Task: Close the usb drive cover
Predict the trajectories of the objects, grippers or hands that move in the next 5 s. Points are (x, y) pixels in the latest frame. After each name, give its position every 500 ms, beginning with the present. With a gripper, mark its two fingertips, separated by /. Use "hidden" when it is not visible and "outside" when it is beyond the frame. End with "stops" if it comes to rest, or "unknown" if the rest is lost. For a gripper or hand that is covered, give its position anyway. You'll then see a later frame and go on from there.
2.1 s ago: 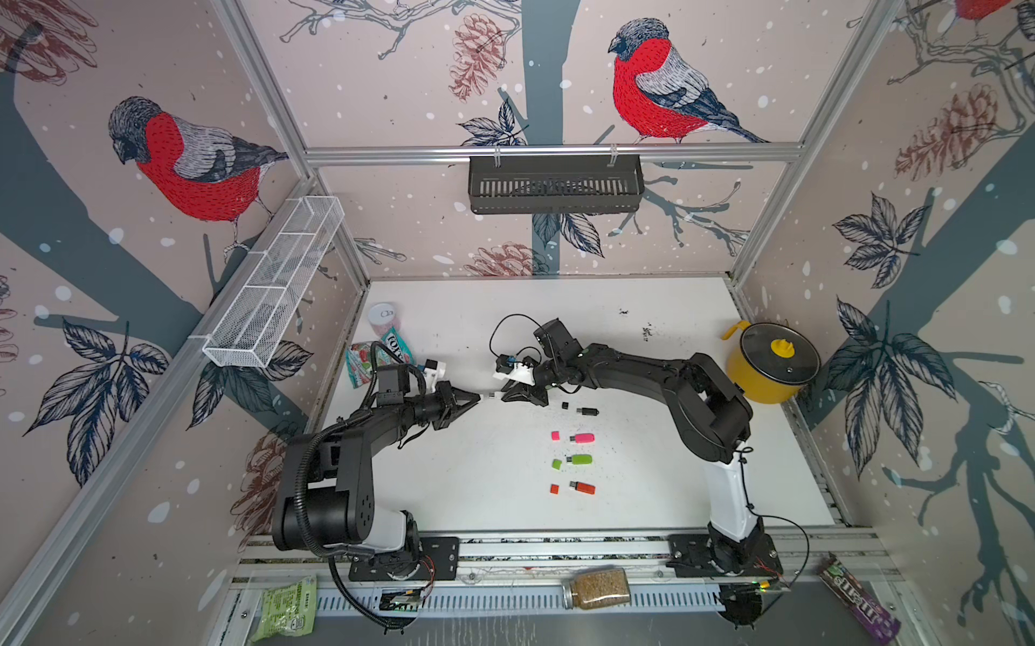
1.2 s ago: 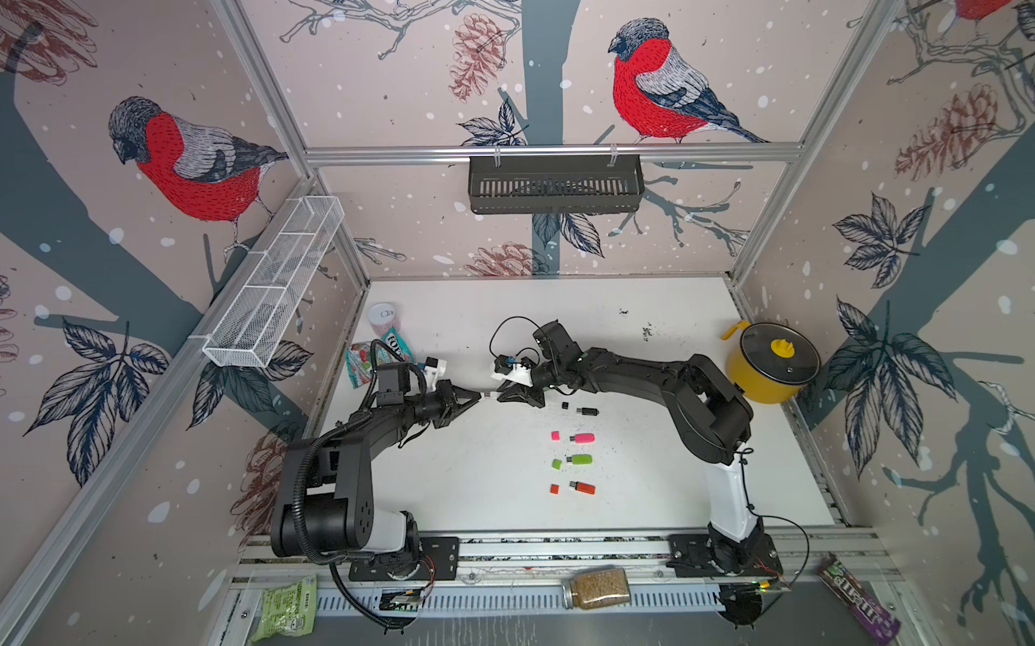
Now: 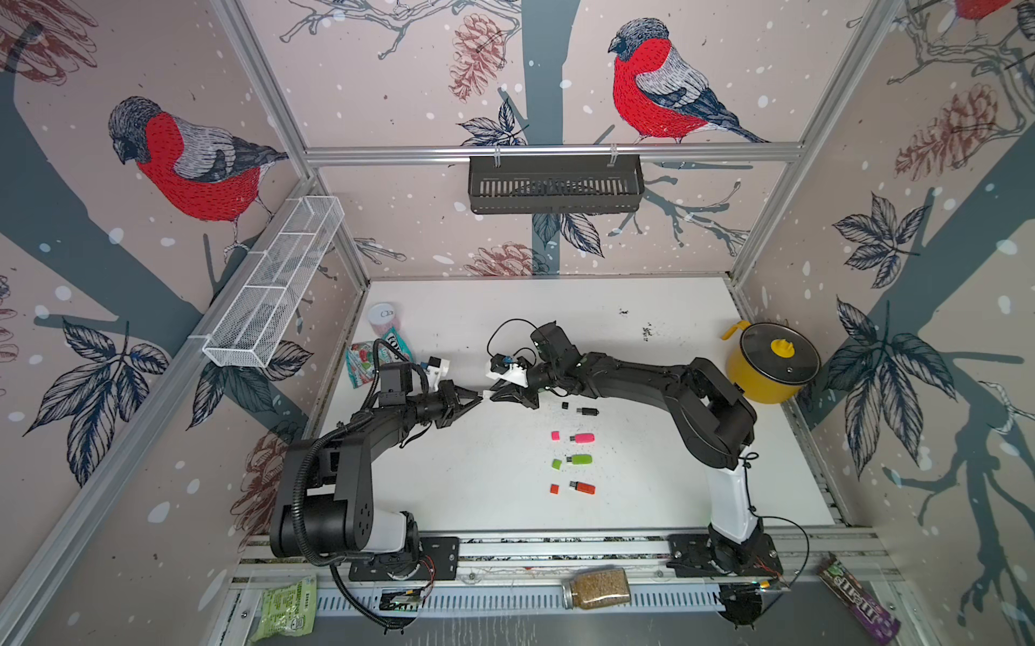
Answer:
white usb drive: (487, 396) (488, 394) (490, 392) (491, 391) (493, 392) (495, 392) (496, 391) (498, 391) (501, 389) (514, 384) (537, 380)
robot's right gripper: (492, 398)/(492, 391) (501, 391)/(501, 385) (500, 395)/(500, 389) (496, 399)/(496, 393) (499, 398)/(499, 392) (500, 399)/(499, 393) (499, 397)/(499, 391) (501, 399)/(501, 393) (505, 401)/(504, 394) (515, 399)/(514, 393) (559, 381)/(560, 376)

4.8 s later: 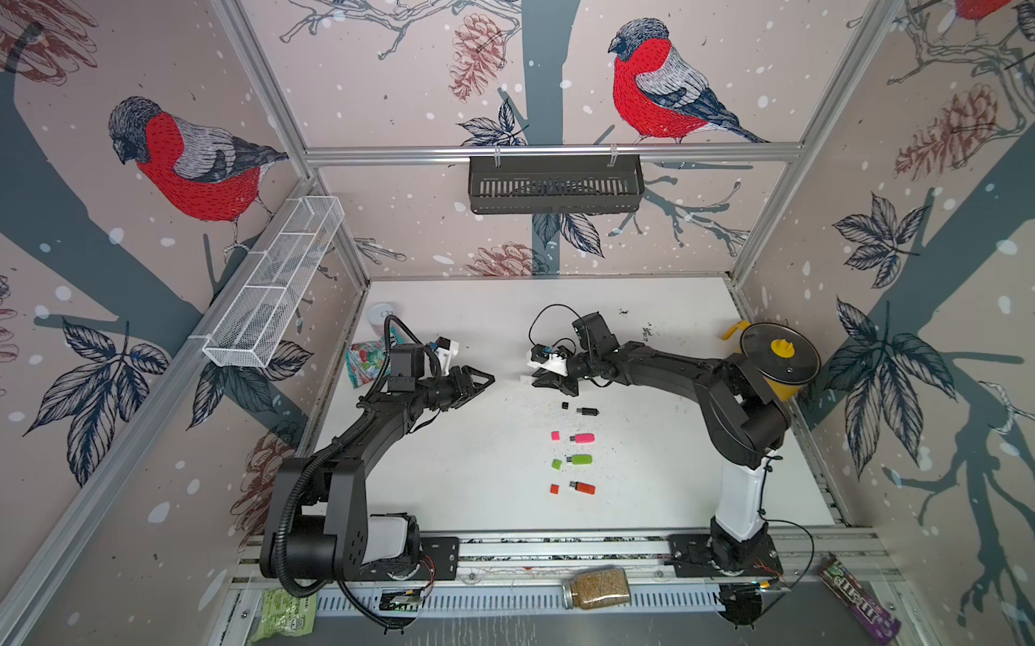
white usb drive: (527, 380) (547, 380) (568, 381) (584, 381) (584, 381) (584, 381) (584, 381) (584, 381) (584, 381) hidden hidden
robot's left gripper: (485, 386)/(493, 379) (481, 389)/(491, 382) (482, 391)/(491, 384) (482, 391)/(491, 384) (496, 390)/(506, 384) (503, 389)/(513, 383) stops
robot's right gripper: (533, 385)/(533, 379) (578, 385)/(580, 379) (590, 384)/(591, 379) (590, 388)/(593, 377) (588, 388)/(591, 375) (595, 392)/(600, 379) (593, 387)/(598, 374) (591, 388)/(596, 375) (590, 390)/(594, 378) (586, 392)/(590, 379) (568, 407)/(571, 392)

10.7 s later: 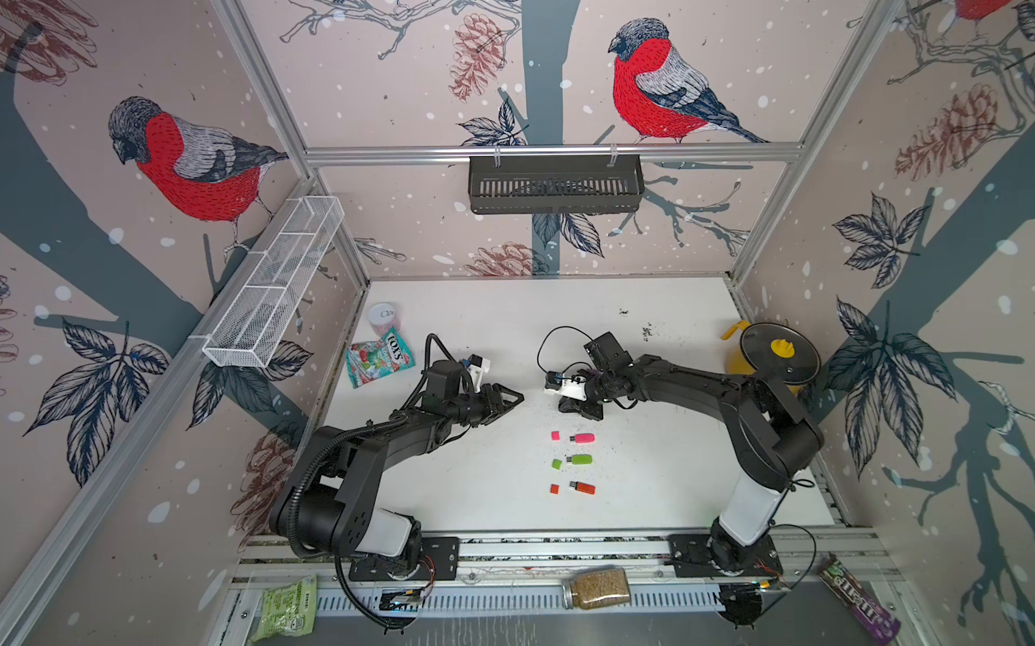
black usb cap: (563, 405) hidden hidden hidden hidden hidden hidden hidden hidden (542, 399) (542, 399)
robot's left gripper: (514, 404)/(523, 398) (529, 407)/(535, 401) (537, 409)/(542, 403) (539, 408)/(544, 402) (541, 405)/(545, 400) stops
robot's right gripper: (561, 410)/(562, 404) (549, 412)/(549, 406) (544, 411)/(544, 405) (543, 410)/(543, 404) (543, 408)/(543, 401) (543, 406)/(543, 400) (542, 403)/(543, 397) (541, 403)/(542, 394) (560, 394)/(562, 378) (585, 407)/(586, 392) (588, 412)/(589, 398)

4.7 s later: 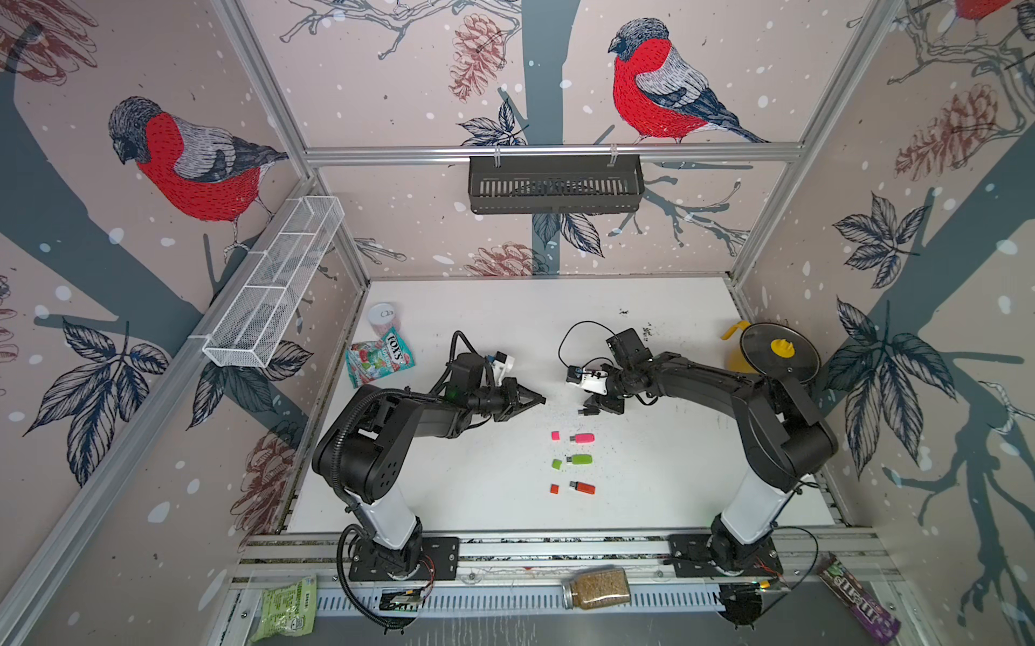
robot's right gripper: (586, 406)/(587, 392) (589, 415)/(590, 401) (587, 418)/(587, 406) (590, 416)/(590, 404) (591, 417)/(591, 407) (593, 411)/(593, 405) (570, 405)/(571, 399) (558, 407)/(559, 400) stops

